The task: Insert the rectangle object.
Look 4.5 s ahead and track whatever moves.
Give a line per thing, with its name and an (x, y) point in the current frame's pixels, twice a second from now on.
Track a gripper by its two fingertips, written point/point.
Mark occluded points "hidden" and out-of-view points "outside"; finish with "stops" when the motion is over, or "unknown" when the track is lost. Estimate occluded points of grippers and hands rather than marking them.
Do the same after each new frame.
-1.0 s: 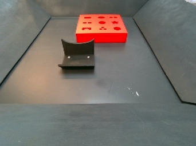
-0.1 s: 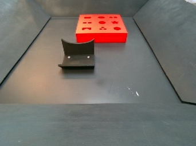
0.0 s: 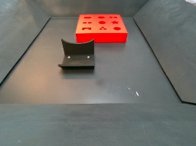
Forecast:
purple rectangular peg: hidden (92, 1) (90, 2) (86, 3) (86, 5) (86, 7) (86, 7) (88, 8) (88, 11) (88, 14)
robot gripper: outside outside outside outside (81, 3)/(90, 2) (82, 3)/(91, 3) (82, 3)/(91, 3) (83, 5)/(92, 5) (83, 7)/(92, 7) (84, 11)/(92, 10)

